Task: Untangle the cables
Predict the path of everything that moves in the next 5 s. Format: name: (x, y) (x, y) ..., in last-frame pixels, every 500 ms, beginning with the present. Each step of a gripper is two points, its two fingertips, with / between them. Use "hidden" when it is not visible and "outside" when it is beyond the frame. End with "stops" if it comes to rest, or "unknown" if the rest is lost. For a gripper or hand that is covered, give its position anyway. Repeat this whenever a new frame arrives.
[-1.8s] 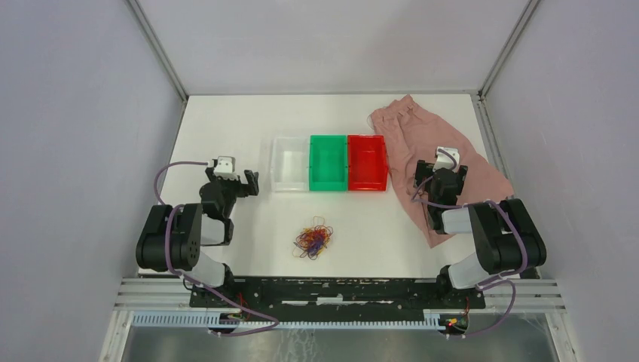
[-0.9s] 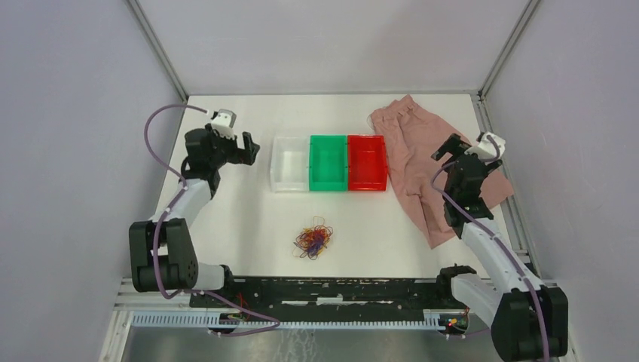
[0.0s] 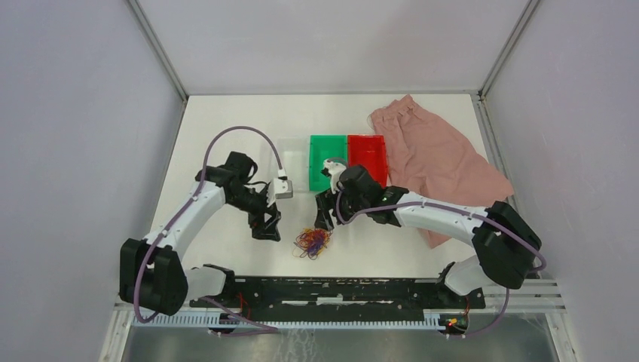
tangled multicolour cable bundle: (313, 240) (313, 242) (313, 242) (314, 242) (315, 242) (307, 240) (305, 235) (306, 230) (305, 231) (311, 236) (319, 241)
purple cable: (315, 242) (313, 243) (313, 243) (313, 242) (313, 241) (308, 236) (307, 229) (309, 222) (305, 222) (310, 215) (315, 206)
purple cable: (315, 241) (313, 243) (313, 243) (313, 242) (313, 241) (308, 237) (307, 231) (309, 225) (305, 227) (310, 229) (315, 231)
robot's left gripper: (278, 217)/(280, 238) (287, 233)/(286, 245) (292, 240)/(289, 249) (300, 236)/(297, 245) (297, 241)/(297, 241) (302, 221)/(302, 221) (302, 219)/(302, 219) (307, 216)/(307, 216) (309, 223)/(309, 223) (315, 207)/(315, 207) (310, 163)/(310, 163)
robot's right gripper: (316, 225)/(332, 215) (309, 234)/(322, 227) (310, 231)/(321, 227) (311, 231)/(321, 227) (312, 230)/(321, 227) (316, 228)/(326, 224) (322, 215)/(340, 200) (305, 222)/(321, 203) (299, 209)/(316, 192) (294, 205)/(313, 191) (317, 211)/(338, 200)

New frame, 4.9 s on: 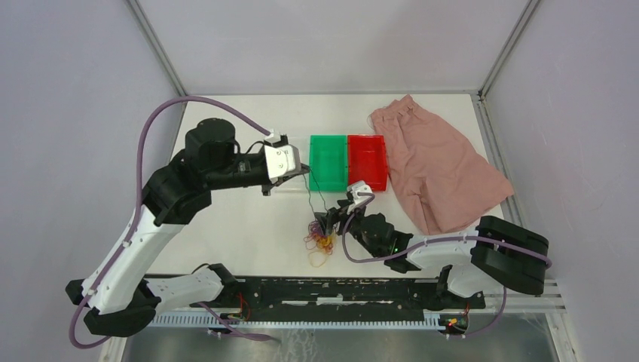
tangled multicolour cable bundle: (319, 241) (316, 239) (312, 236) (309, 234) (315, 220) (317, 224) (320, 230) (324, 229) (328, 229) stops
purple cable: (316, 207) (314, 197) (312, 186) (310, 176) (303, 155) (279, 125) (227, 104) (258, 100) (290, 96) (301, 101) (303, 102)
purple cable: (316, 231) (311, 229) (307, 226) (303, 224) (311, 203) (314, 206) (312, 210) stops
yellow cable: (321, 245) (318, 242) (314, 239) (311, 236) (315, 223) (316, 226) (319, 232) (324, 231) (328, 230) stops
robot's left gripper: (311, 169)/(311, 169) (303, 109)/(303, 109) (298, 115)/(298, 115) (303, 135)/(303, 135) (287, 116)/(287, 116) (244, 48)/(244, 48) outside outside (249, 46)/(249, 46) (268, 62)/(268, 62) (255, 35)/(255, 35)
robot's right gripper: (315, 212)/(336, 200) (319, 210)/(340, 200) (318, 212)/(340, 195) (296, 202)/(314, 181) (311, 204)/(324, 196) (314, 209)/(327, 204) (316, 216)/(334, 209) (313, 217)/(336, 205) (283, 187)/(301, 164) (319, 143)/(330, 137) (304, 140)/(318, 132)

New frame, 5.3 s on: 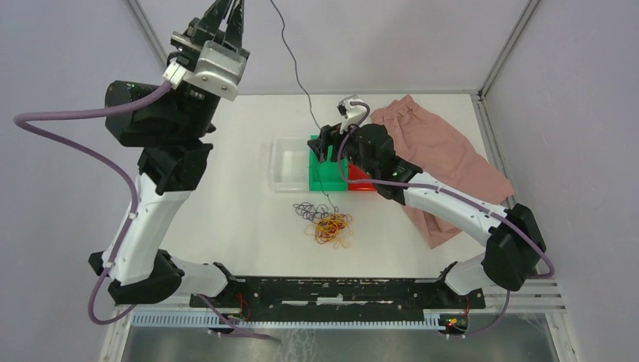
purple cable: (308, 98) (304, 101) (308, 103) (317, 91) (315, 86) (296, 135) (279, 161) (294, 148) (293, 157) (293, 164) (293, 168)
robot's left gripper: outside outside outside outside outside (275, 119)/(275, 119) (257, 109)/(257, 109) (279, 87)/(279, 87) (286, 116)/(286, 116) (289, 133)/(289, 133) (293, 154)/(293, 154)
robot's right gripper: (310, 140)/(328, 132) (327, 150)/(350, 144) (329, 183)/(348, 169) (318, 207)/(327, 193) (310, 163)/(310, 163) (287, 154)/(287, 154) (283, 154)/(295, 148) (322, 151)/(335, 148) (335, 155)/(349, 153) (343, 157)/(356, 155) (346, 161)/(359, 159)

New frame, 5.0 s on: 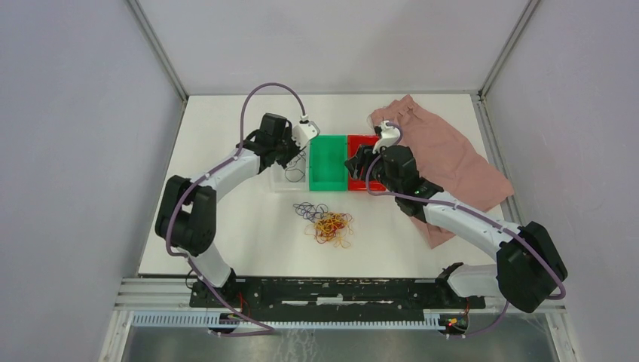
purple cable: (312, 211) (312, 211) (312, 211) (312, 211) (313, 212) (313, 213) (312, 212) (313, 212) (313, 213) (313, 208) (313, 178)
robot's left gripper: (293, 155)/(293, 155) (283, 143)/(296, 159) (285, 165)/(295, 181) (295, 199)/(299, 209) (304, 203)/(306, 209) (305, 208)/(305, 208) (303, 182)/(303, 183) (297, 207)/(300, 216) (301, 208)/(303, 213) (303, 202)/(303, 202) (300, 165)/(300, 165)
robot's right gripper: (346, 161)/(359, 159) (344, 166)/(360, 163) (324, 196)/(336, 189) (325, 215)/(331, 211) (330, 220)/(336, 217) (339, 223)/(342, 222) (349, 225)/(357, 220) (327, 212)/(339, 206) (327, 222)/(331, 220) (343, 229)/(344, 229) (347, 232)/(361, 225)

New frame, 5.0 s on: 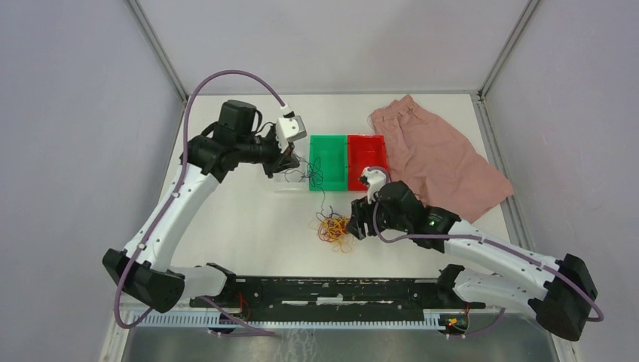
tangled multicolour cable bundle: (333, 229) (328, 229) (323, 228) stops
purple cable: (313, 176) (305, 170) (297, 163) (292, 159) (290, 158) (290, 160) (291, 163) (291, 164) (292, 158) stops
yellow cable: (334, 230) (330, 230) (325, 229) (321, 229) (321, 229) (321, 229) (321, 229) (321, 229) (321, 229) (321, 229) (320, 223)
robot's left gripper: (300, 165)/(300, 165) (297, 162)/(297, 162) (287, 153)/(287, 153) (279, 145)/(279, 145) (282, 137)/(282, 137) (278, 135)/(278, 135) (286, 144)/(286, 144) (284, 142)/(295, 156) (278, 141)/(291, 159) (280, 162)/(290, 179) (282, 168)/(290, 186)
robot's right gripper: (345, 227)/(359, 219) (309, 199)/(326, 187) (318, 195)/(318, 195) (307, 188)/(321, 178) (320, 188)/(336, 177) (337, 194)/(355, 185) (340, 198)/(358, 190) (341, 198)/(360, 190) (336, 206)/(354, 199) (331, 213)/(338, 211) (334, 206)/(334, 206)

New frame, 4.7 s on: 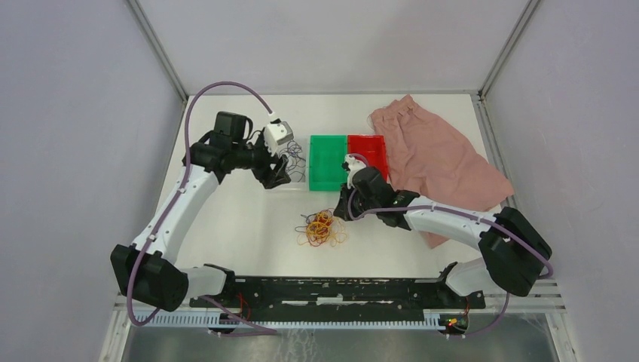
tangled multicolour cable bundle: (319, 228) (320, 224) (321, 221) (321, 220) (320, 219) (317, 215) (305, 226) (295, 234) (292, 226) stops
yellow cable: (321, 229) (320, 218) (317, 209) (315, 204) (307, 195) (297, 173) (289, 145) (276, 113) (253, 73) (274, 92) (308, 121)
robot's left gripper: (280, 163)/(290, 180) (285, 177)/(291, 195) (305, 193)/(307, 209) (314, 190)/(316, 207) (318, 188)/(318, 188) (311, 159)/(311, 159) (306, 126)/(306, 126) (304, 84)/(304, 84) (269, 28)/(269, 28) (283, 54)/(283, 54) (325, 114)/(325, 114)
robot's right gripper: (335, 212)/(335, 212) (326, 203)/(326, 203) (311, 187)/(311, 187) (308, 182)/(308, 182) (309, 186)/(308, 181) (331, 203)/(340, 177) (302, 210)/(312, 186) (285, 209)/(296, 191) (290, 220)/(301, 207) (297, 197)/(313, 180) (315, 171)/(337, 156)

